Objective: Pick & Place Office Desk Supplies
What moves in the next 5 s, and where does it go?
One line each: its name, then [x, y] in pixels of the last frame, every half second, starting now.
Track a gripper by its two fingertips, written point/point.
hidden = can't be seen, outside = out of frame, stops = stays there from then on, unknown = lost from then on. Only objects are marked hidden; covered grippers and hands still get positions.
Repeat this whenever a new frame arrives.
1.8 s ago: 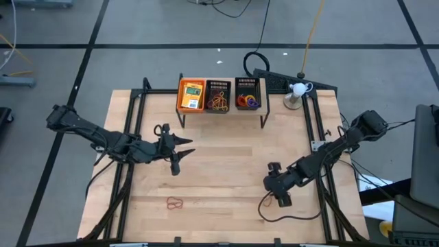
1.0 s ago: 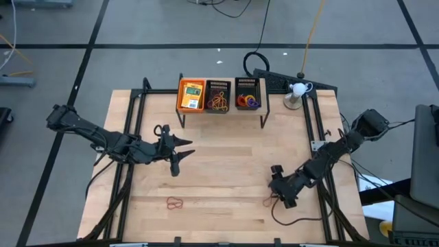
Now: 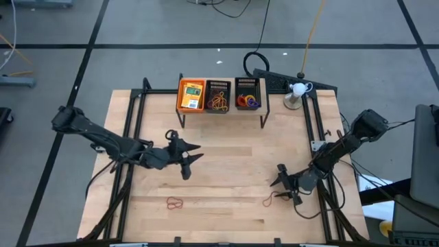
red rubber band: [270, 199] [268, 197] [265, 194] [251, 204] [244, 152] [245, 127] [228, 107] [221, 101] [219, 99] [217, 102] [217, 102]
robot's left gripper: [201, 147]/[203, 154] [205, 148]/[208, 154] [205, 147]/[208, 154] [206, 147]/[208, 154] [206, 148]/[208, 154] [205, 155]/[207, 162] [205, 155]/[207, 162] [204, 158]/[206, 166] [205, 156]/[206, 163] [205, 154]/[207, 161] [200, 172]/[200, 180]
robot's right gripper: [275, 193]/[272, 184] [274, 190]/[272, 183] [269, 189]/[269, 189] [256, 200]/[256, 200] [247, 147]/[247, 147] [250, 112]/[250, 112] [229, 97]/[229, 97] [219, 85]/[219, 85] [218, 87]/[219, 85] [216, 95]/[219, 85] [219, 176]/[214, 166]

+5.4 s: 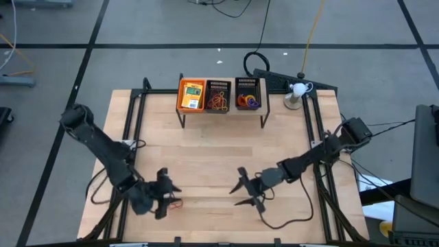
red rubber band: [175, 203] [175, 203] [175, 203] [183, 178] [191, 152] [200, 127] [212, 100] [219, 88] stops
robot's left gripper: [182, 191]/[182, 199] [173, 206]/[173, 213] [173, 205]/[174, 209] [187, 192]/[187, 193] [194, 169]/[194, 169] [192, 127]/[192, 127] [206, 95]/[206, 95] [220, 79]/[220, 79] [220, 77]/[220, 77] [220, 79]/[220, 79] [221, 80]/[221, 80]
robot's right gripper: [233, 204]/[229, 193] [236, 196]/[233, 186] [235, 194]/[232, 184] [235, 194]/[232, 184] [235, 194]/[232, 184] [233, 190]/[231, 180] [230, 181]/[228, 172] [231, 182]/[229, 172] [231, 182]/[229, 172] [230, 180]/[229, 170] [229, 175]/[228, 166]

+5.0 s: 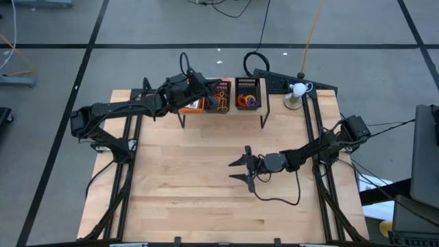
red rubber band: [218, 91] [218, 92] [218, 92] [218, 92] [218, 93] [217, 95] [218, 99] stops
robot's left gripper: [221, 80]/[221, 80] [221, 81]/[221, 81] [221, 81]/[221, 81] [221, 81]/[221, 81] [221, 82]/[221, 82] [221, 85]/[221, 85] [216, 87]/[216, 88] [217, 89]/[220, 94] [195, 123]/[196, 130] [182, 148]/[182, 154] [179, 157]/[179, 163]
robot's right gripper: [229, 175]/[228, 166] [229, 175]/[228, 166] [229, 175]/[228, 166] [229, 175]/[228, 166] [229, 175]/[228, 166] [229, 175]/[228, 166] [229, 174]/[228, 165] [229, 174]/[229, 165] [253, 171]/[252, 162] [270, 167]/[268, 159] [270, 170]/[268, 161]

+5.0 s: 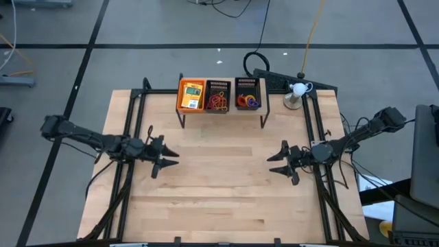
robot's left gripper: [179, 157]/[179, 163] [176, 162]/[175, 168] [175, 165]/[174, 171] [174, 170]/[172, 177] [173, 167]/[170, 174] [167, 171]/[163, 178] stops
robot's right gripper: [270, 170]/[268, 161] [270, 170]/[269, 162] [270, 170]/[268, 162] [271, 169]/[269, 160] [279, 172]/[275, 164] [283, 171]/[279, 163] [281, 168]/[277, 159] stops

